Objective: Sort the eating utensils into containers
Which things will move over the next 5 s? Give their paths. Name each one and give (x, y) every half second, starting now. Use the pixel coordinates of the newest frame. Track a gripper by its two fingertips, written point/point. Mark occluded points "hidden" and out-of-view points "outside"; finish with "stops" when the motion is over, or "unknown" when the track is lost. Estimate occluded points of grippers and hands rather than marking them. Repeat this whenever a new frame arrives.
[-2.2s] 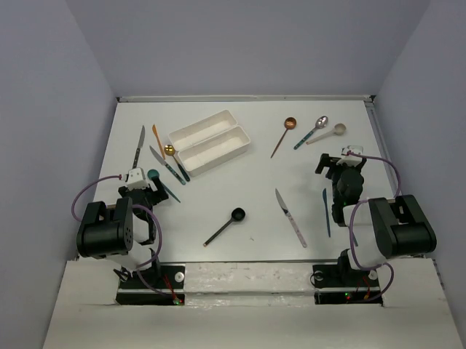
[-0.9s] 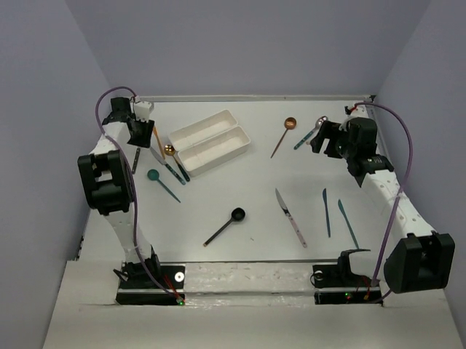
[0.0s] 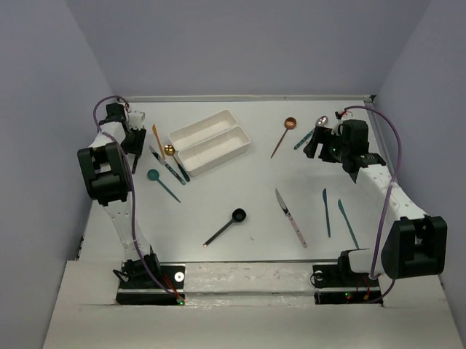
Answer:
black-handled steel knife: (138, 150) (139, 150) (140, 148) (145, 122) (189, 111) (202, 122) (204, 133) stops
robot's left gripper: (128, 153)/(140, 155) (136, 155)/(138, 155) (138, 153)/(139, 153) (144, 126)/(145, 126) (192, 110)/(193, 110) (201, 118)/(201, 119) (198, 137)/(199, 138) (194, 125)/(201, 135) (137, 125)/(151, 127) (188, 158)/(199, 169) (221, 207)/(227, 227)
robot's right gripper: (304, 149)/(323, 152) (304, 150)/(323, 153) (304, 150)/(323, 153) (304, 150)/(323, 152) (303, 150)/(323, 152) (303, 153)/(322, 155) (303, 153)/(322, 155) (303, 153)/(322, 155) (302, 153)/(320, 156) (298, 163)/(318, 165) (299, 168)/(319, 171)

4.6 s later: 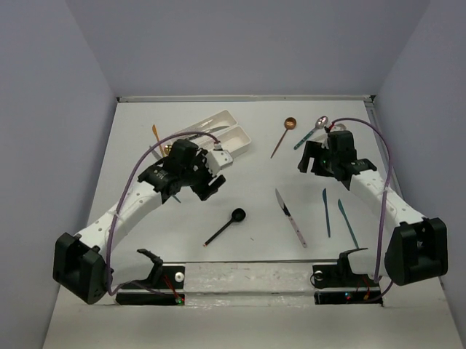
black spoon: (225, 226) (225, 226) (225, 226) hidden hidden hidden hidden (212, 154) stops
pink-handled steel knife: (291, 218) (291, 218) (291, 218) (291, 218) (291, 218) (291, 218) (291, 218) (291, 218) (284, 205) (265, 153) (251, 125)
robot's left gripper: (207, 174)/(216, 190) (221, 208)/(226, 228) (226, 216)/(228, 230) (224, 208)/(224, 208) (214, 133)/(214, 133) (216, 144)/(217, 144) (214, 143)/(220, 152) (213, 135)/(221, 146) (198, 133)/(208, 145) (205, 134)/(215, 148) (227, 142)/(239, 159)
robot's right gripper: (298, 166)/(318, 169) (300, 170)/(321, 173) (303, 172)/(323, 175) (303, 172)/(324, 176) (302, 175)/(322, 178) (295, 178)/(315, 179) (285, 194)/(305, 193) (282, 219)/(300, 218) (291, 222)/(291, 222) (264, 158)/(264, 158) (245, 131)/(245, 131)

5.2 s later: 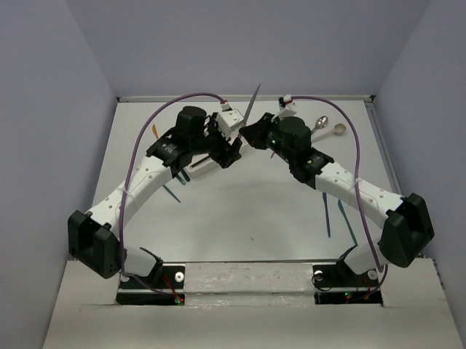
pink-handled steel knife: (246, 119) (239, 120) (220, 125) (192, 124) (201, 124) (201, 132) stops
robot's left gripper: (229, 139)/(241, 155) (233, 142)/(235, 144) (206, 134)/(207, 135) (185, 128)/(186, 129) (188, 135)/(189, 135) (186, 132)/(190, 137) (185, 128)/(191, 134) (188, 110)/(197, 117) (180, 128)/(192, 136) (141, 161)/(156, 165) (159, 173)/(174, 177)
robot's right gripper: (242, 128)/(242, 129) (235, 130)/(236, 130) (228, 136)/(242, 138) (251, 145)/(267, 146) (268, 154)/(285, 156) (271, 156)/(288, 158) (279, 156)/(297, 159) (302, 162)/(321, 168) (313, 164)/(332, 172) stops

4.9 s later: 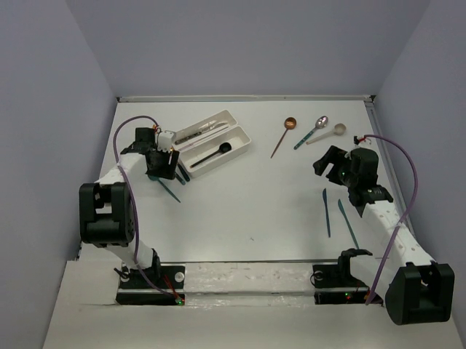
teal plastic spoon: (163, 185) (163, 185) (163, 185) (151, 184) (140, 183) (154, 160) (212, 133) (219, 143) stops
robot's left gripper: (157, 173)/(173, 176) (157, 177)/(173, 180) (158, 182)/(169, 184) (150, 179)/(150, 179) (141, 178)/(141, 178) (144, 157)/(144, 157) (221, 128)/(221, 128) (225, 140)/(225, 141) (219, 132)/(228, 143) (161, 134)/(178, 137) (155, 160)/(173, 159)

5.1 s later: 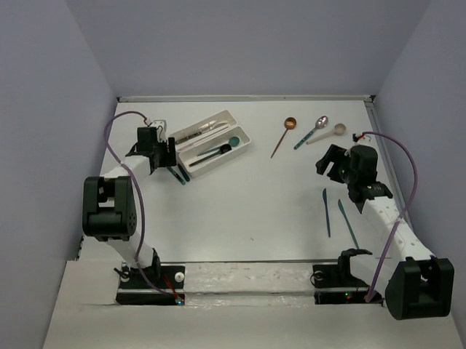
green-handled steel knife: (167, 165) (167, 165) (151, 171) (148, 159) (153, 139) (173, 115) (199, 121) (202, 130) (201, 134) stops
robot's left gripper: (156, 161)/(173, 160) (158, 164)/(171, 163) (150, 168)/(152, 168) (142, 172)/(144, 171) (141, 163)/(143, 163) (187, 98)/(189, 99) (204, 119)/(205, 121) (206, 121)/(209, 126) (186, 101)/(196, 110) (155, 138)/(167, 146) (159, 151)/(165, 156)

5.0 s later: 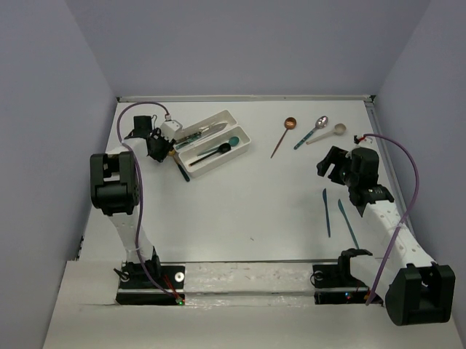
orange plastic knife: (174, 143) (173, 140) (157, 142) (151, 161) (151, 161) (151, 161) (149, 160) (160, 124) (194, 119) (199, 129) (200, 133)
robot's left gripper: (159, 151)/(165, 156) (161, 149)/(162, 150) (144, 156)/(144, 156) (139, 172)/(143, 176) (152, 160)/(155, 163) (149, 164)/(152, 166) (147, 164)/(147, 164) (148, 131)/(148, 131) (197, 119)/(197, 119) (195, 128)/(197, 130) (188, 123)/(197, 131)

